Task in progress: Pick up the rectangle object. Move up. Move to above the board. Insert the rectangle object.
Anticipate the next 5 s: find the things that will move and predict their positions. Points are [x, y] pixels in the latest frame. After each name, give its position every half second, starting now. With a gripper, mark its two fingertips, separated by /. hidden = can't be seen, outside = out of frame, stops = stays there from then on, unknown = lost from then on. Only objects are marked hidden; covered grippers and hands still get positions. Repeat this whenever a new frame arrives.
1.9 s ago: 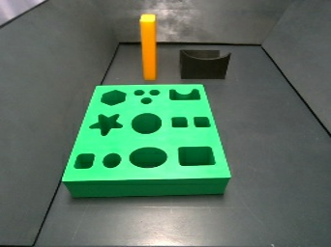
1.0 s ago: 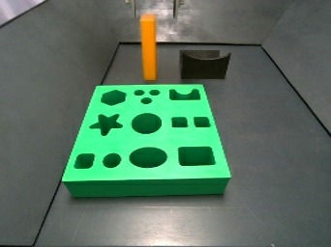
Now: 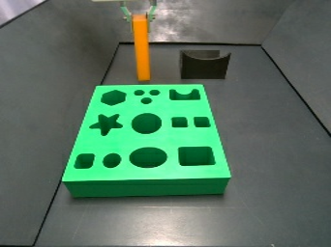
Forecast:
orange rectangular block: [142, 48] [142, 47] [143, 48] [142, 30] [141, 19] [140, 9] [139, 0] [145, 0] [153, 0] [152, 15] [150, 26]
gripper: [150, 31]/[134, 32] [150, 31]/[135, 32] [152, 31]/[136, 32] [150, 10]/[134, 11] outside outside outside outside outside outside outside

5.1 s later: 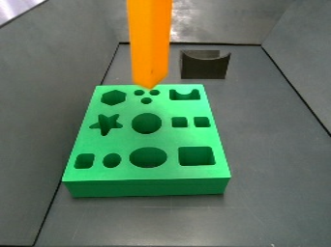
orange rectangular block: [149, 28] [150, 48] [150, 67] [163, 76] [180, 81] [201, 85] [203, 97] [202, 100] [201, 104] [200, 108] [199, 110]
gripper: outside [166, 33]/[140, 24] [166, 48]/[144, 36] [191, 49]/[171, 37] [198, 63]/[181, 49] [216, 66]/[203, 50] [213, 84]/[207, 66] [211, 87]/[207, 69] [209, 92]/[205, 74] [207, 99]/[204, 79] [212, 98]/[208, 80]

